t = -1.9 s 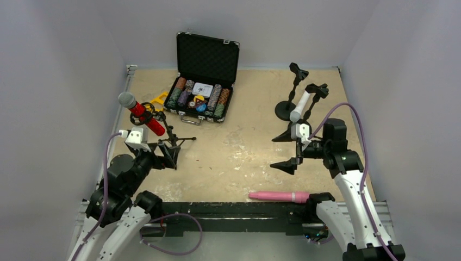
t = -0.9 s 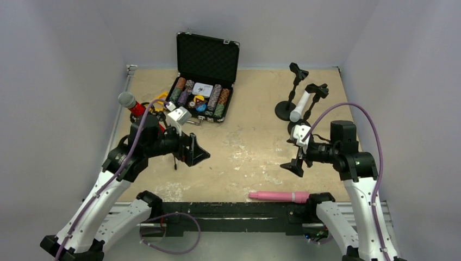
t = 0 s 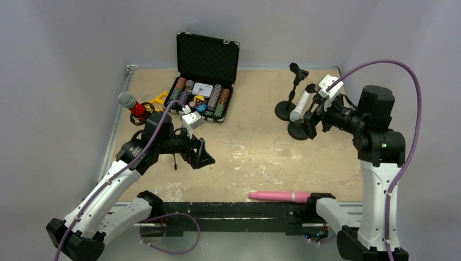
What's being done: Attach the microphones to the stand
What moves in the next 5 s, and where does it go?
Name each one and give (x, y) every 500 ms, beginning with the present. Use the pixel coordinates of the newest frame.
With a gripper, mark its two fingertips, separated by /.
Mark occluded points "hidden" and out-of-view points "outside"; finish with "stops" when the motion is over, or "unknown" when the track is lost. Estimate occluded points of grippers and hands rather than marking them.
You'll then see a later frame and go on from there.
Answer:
pink microphone: (281, 197) (281, 197) (281, 197) (281, 197) (281, 197) (281, 197) (281, 197) (280, 195) (253, 164) (238, 151) (228, 147)
robot's left gripper: (204, 146)/(215, 160) (203, 147)/(214, 161) (203, 147)/(214, 161) (210, 155)/(218, 171) (237, 168)/(243, 188) (267, 175)/(270, 196) (272, 188)/(273, 202) (269, 190)/(270, 198) (242, 165)/(245, 173) (226, 153)/(230, 160) (217, 149)/(221, 156)
robot's right gripper: (296, 120)/(314, 100) (312, 92)/(335, 82) (305, 122)/(323, 108) (285, 167)/(290, 148) (281, 154)/(290, 137) (288, 140)/(303, 130) (289, 138)/(304, 129) (289, 138)/(305, 129) (288, 140)/(303, 129) (286, 144)/(299, 131) (288, 145)/(301, 129)

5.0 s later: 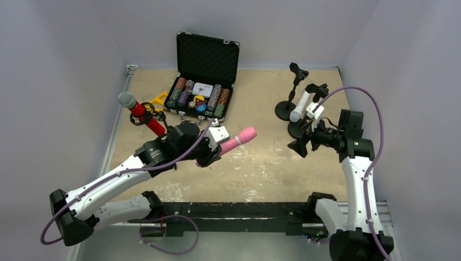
black round-base microphone stand: (307, 114) (307, 114) (307, 114) (307, 114) (306, 114) (306, 114) (308, 116) (310, 118) (313, 121) (299, 130) (278, 141)
robot's right gripper: (289, 145)/(301, 129) (296, 133)/(312, 121) (300, 125)/(317, 114) (300, 122)/(317, 110) (301, 114)/(318, 103) (303, 105)/(312, 100) (308, 103)/(310, 102) (311, 106)/(313, 105) (315, 108)/(317, 107) (305, 118)/(307, 116) (276, 128)/(277, 126)

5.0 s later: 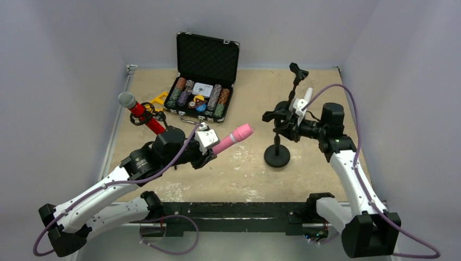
black round-base microphone stand: (277, 142) (264, 142) (266, 146) (268, 147) (270, 148) (270, 148) (270, 148) (270, 148) (268, 146) (266, 144) (265, 143)
robot's right gripper: (274, 129)/(275, 127) (260, 131)/(261, 129) (262, 138)/(263, 135) (269, 152)/(273, 136) (278, 155)/(283, 137) (285, 152)/(290, 132) (291, 146)/(295, 124) (278, 142)/(275, 117) (270, 132)/(268, 122) (266, 121)/(266, 117) (262, 128)/(266, 112)

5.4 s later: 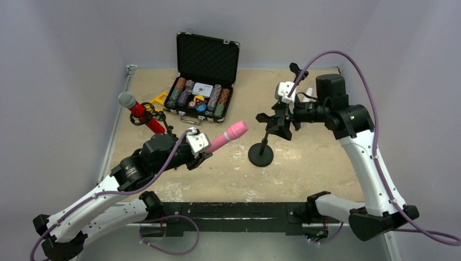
robot's right gripper: (268, 130)/(272, 108) (278, 130)/(284, 106) (278, 134)/(284, 110) (278, 135)/(283, 111) (278, 136)/(283, 112) (278, 138)/(282, 114) (278, 138)/(282, 114) (278, 139)/(282, 114) (279, 140)/(281, 115) (277, 137)/(278, 111) (270, 133)/(272, 111)

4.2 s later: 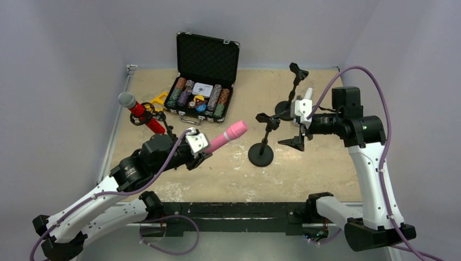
pink microphone: (220, 141) (223, 138) (225, 134) (240, 120) (254, 113) (258, 113) (258, 116) stops
robot's left gripper: (208, 145)/(212, 153) (208, 145)/(212, 153) (210, 142)/(214, 150) (231, 126)/(236, 133) (244, 117)/(249, 124) (253, 122)/(258, 128) (250, 120)/(260, 134) (234, 118)/(248, 137) (204, 129)/(221, 146) (198, 143)/(214, 155) (205, 149)/(221, 160)
robot's right gripper: (279, 141)/(281, 115) (274, 135)/(274, 111) (269, 132)/(271, 114) (269, 128)/(269, 121) (267, 130)/(268, 122) (266, 129)/(266, 121) (266, 138)/(267, 117) (269, 143)/(271, 120) (274, 147)/(278, 123) (276, 151)/(283, 129) (277, 152)/(285, 130)

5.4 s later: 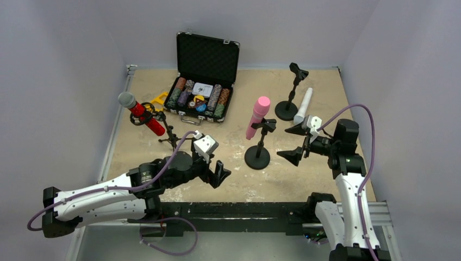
robot's left gripper: (214, 156)/(230, 171) (221, 158)/(236, 173) (229, 160)/(244, 176) (238, 161)/(253, 178) (243, 163)/(258, 180) (247, 163)/(261, 181) (248, 162)/(263, 180) (247, 162)/(262, 180) (250, 162)/(265, 179) (251, 145)/(268, 157) (259, 141)/(268, 145)

